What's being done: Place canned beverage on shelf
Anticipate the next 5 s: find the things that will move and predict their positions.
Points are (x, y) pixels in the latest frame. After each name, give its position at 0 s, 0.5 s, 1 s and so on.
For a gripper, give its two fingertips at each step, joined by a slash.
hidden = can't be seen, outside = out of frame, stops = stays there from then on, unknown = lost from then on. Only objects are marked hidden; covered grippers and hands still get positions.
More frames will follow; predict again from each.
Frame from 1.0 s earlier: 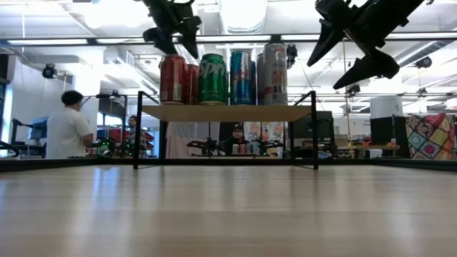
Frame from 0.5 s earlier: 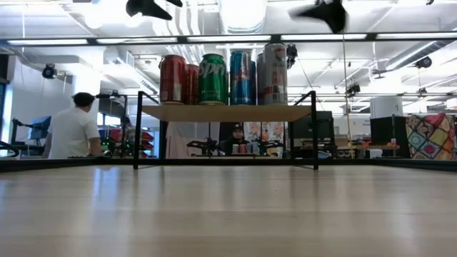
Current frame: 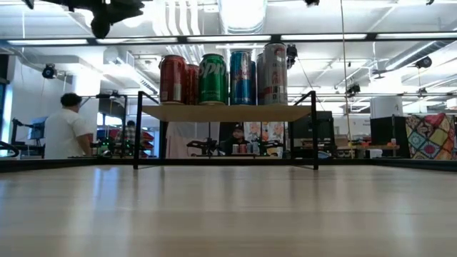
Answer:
robot's left gripper: (150, 12)/(151, 6) (124, 4)/(124, 4) (118, 20)/(118, 20) (119, 38)/(119, 38) (123, 48)/(123, 48) (119, 51)/(119, 51) (119, 51)/(119, 51) (118, 48)/(118, 48) (110, 45)/(110, 45) stops
robot's right gripper: outside outside outside outside (372, 24)/(372, 24) (372, 35)/(372, 35) (368, 42)/(368, 42) (368, 45)/(368, 45) (370, 70)/(370, 70) (368, 52)/(368, 52) (367, 78)/(367, 78)

